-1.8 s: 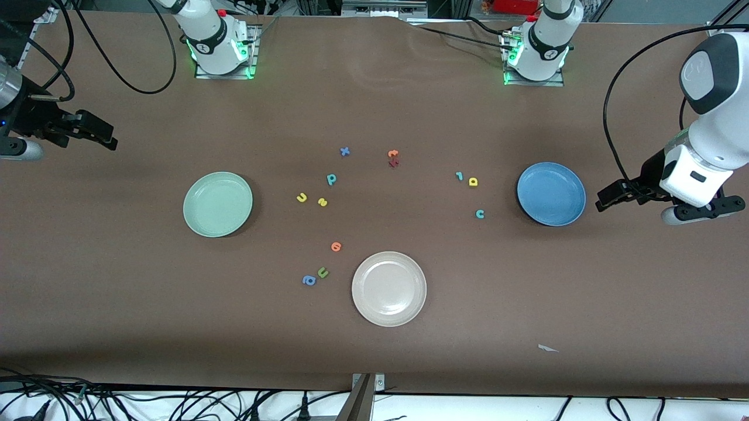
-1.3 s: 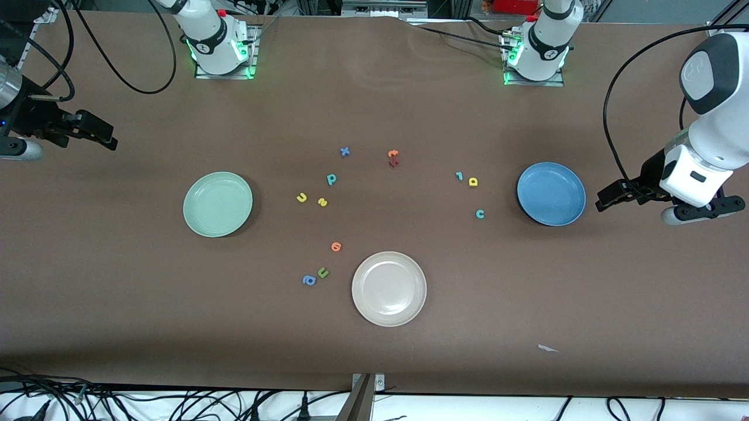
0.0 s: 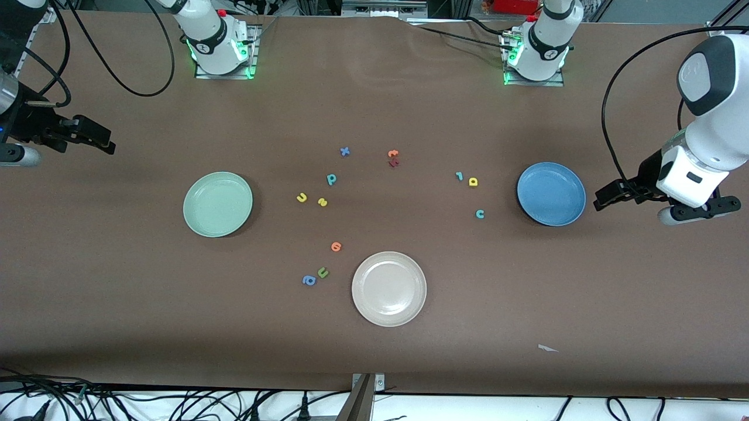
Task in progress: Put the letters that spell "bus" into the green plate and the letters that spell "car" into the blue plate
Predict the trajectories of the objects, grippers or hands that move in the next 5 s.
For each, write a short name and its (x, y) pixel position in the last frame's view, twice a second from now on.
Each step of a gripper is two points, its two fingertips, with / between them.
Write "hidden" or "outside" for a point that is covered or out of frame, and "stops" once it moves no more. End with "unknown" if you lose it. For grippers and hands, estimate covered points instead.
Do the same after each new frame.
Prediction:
robot's left gripper: (596, 206)/(633, 200) (595, 205)/(632, 198) (592, 202)/(628, 196) (552, 199)/(586, 192) (530, 199)/(563, 191) (506, 194)/(537, 186) (489, 188)/(519, 180) (485, 192)/(513, 182) (471, 188)/(499, 180) (465, 188)/(492, 180) (469, 187)/(488, 182)
robot's right gripper: (68, 150)/(113, 151) (84, 157)/(127, 158) (184, 182)/(223, 184) (255, 181)/(285, 193) (275, 186)/(293, 200) (291, 190)/(302, 199) (295, 192)/(306, 201) (296, 193)/(306, 201) (296, 196)/(302, 201) (242, 193)/(250, 197) (224, 198)/(232, 202)

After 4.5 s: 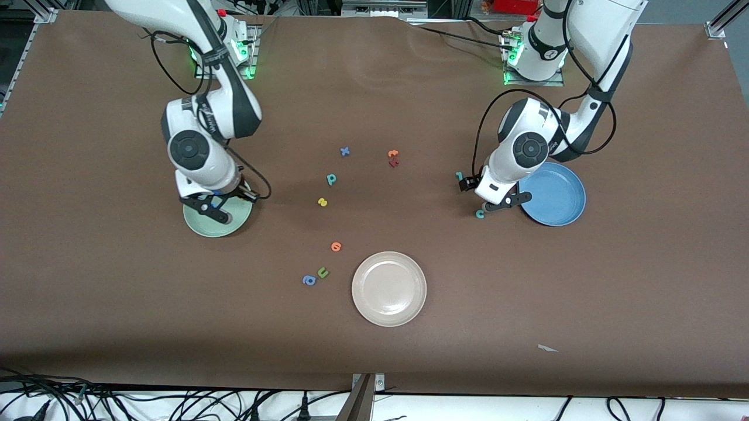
robot's left gripper: (466, 188)/(492, 181) (468, 187)/(488, 182) (465, 185)/(484, 179) (465, 183)/(482, 179) (465, 185)/(480, 181) (467, 185)/(478, 182) (468, 187)/(477, 184) (500, 193)/(510, 190) (553, 187)/(562, 186) (542, 184)/(551, 184) (539, 188)/(558, 187)
robot's right gripper: (239, 194)/(247, 198) (224, 198)/(232, 202) (217, 195)/(241, 204) (266, 186)/(296, 194) (308, 200)/(325, 206) (315, 206)/(331, 212) (311, 199)/(327, 205) (313, 198)/(328, 204) (317, 199)/(325, 202) (313, 201)/(317, 202) (309, 201)/(318, 204)

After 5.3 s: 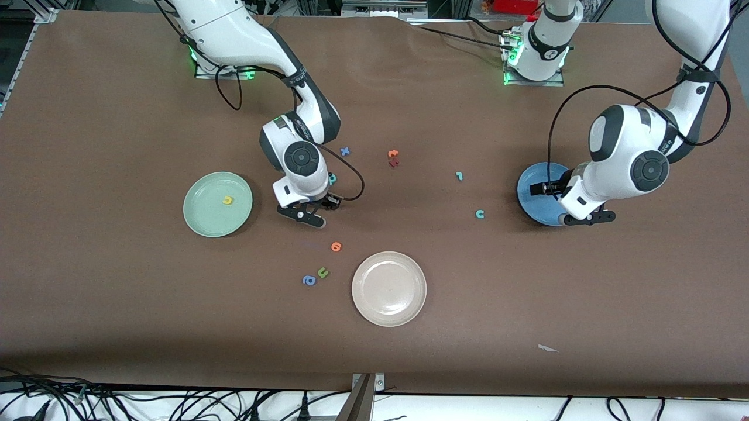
robot's left gripper: (534, 191)/(564, 189) (495, 207)/(524, 199) (475, 216)/(501, 207) (473, 221)/(499, 212) (468, 218)/(490, 210) (472, 217)/(487, 212) (474, 217)/(483, 214) (475, 218)/(483, 215) (499, 217)/(507, 215) (544, 194)/(553, 194) (550, 186)/(559, 186)
robot's right gripper: (310, 201)/(326, 207) (313, 202)/(323, 205) (314, 202)/(322, 205) (307, 201)/(315, 204) (269, 200)/(278, 202) (220, 204)/(229, 206) (199, 207)/(219, 209) (246, 193)/(273, 199) (287, 182)/(311, 191) (308, 176)/(329, 186) (318, 173)/(337, 184)

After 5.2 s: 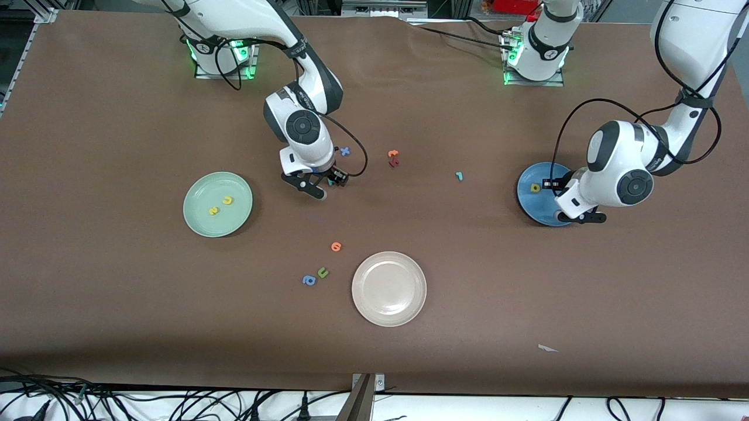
teal letter b: (331, 179) (331, 179) (331, 179) (331, 179) (330, 180) (312, 184) (294, 187) hidden hidden hidden hidden
robot's left gripper: (548, 184)/(556, 185) (547, 184)/(565, 185) (519, 182)/(548, 182) (477, 181)/(505, 175) (451, 178)/(476, 170) (447, 176)/(470, 169) (449, 177)/(470, 170) (452, 177)/(464, 173) (455, 176)/(461, 174) (456, 176)/(461, 174) (483, 190)/(488, 188)
robot's right gripper: (318, 173)/(337, 183) (320, 174)/(338, 184) (324, 176)/(338, 183) (328, 178)/(336, 182) (328, 178)/(336, 182) (310, 182)/(319, 186) (268, 186)/(278, 189) (234, 193)/(245, 194) (200, 196)/(211, 197) (200, 194)/(210, 195) (194, 194)/(213, 195)

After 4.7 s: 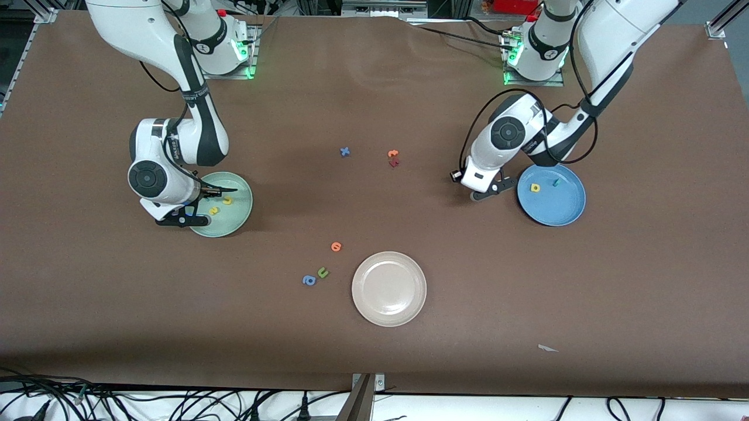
robot's left gripper: (462, 179)/(467, 177) (498, 192)/(504, 190) (544, 192)/(550, 191) (552, 196)/(558, 195) (547, 200)/(565, 197) (559, 205)/(593, 200) (600, 203)/(637, 195) (616, 206)/(654, 196) (605, 208)/(643, 196) stops
robot's right gripper: (199, 194)/(210, 195) (189, 195)/(217, 196) (175, 195)/(211, 195) (128, 197)/(171, 199) (98, 181)/(143, 184) (103, 179)/(148, 179) (77, 167)/(120, 168) (65, 142)/(111, 144) (49, 150)/(95, 154) (61, 151)/(107, 153) (58, 149)/(104, 152)

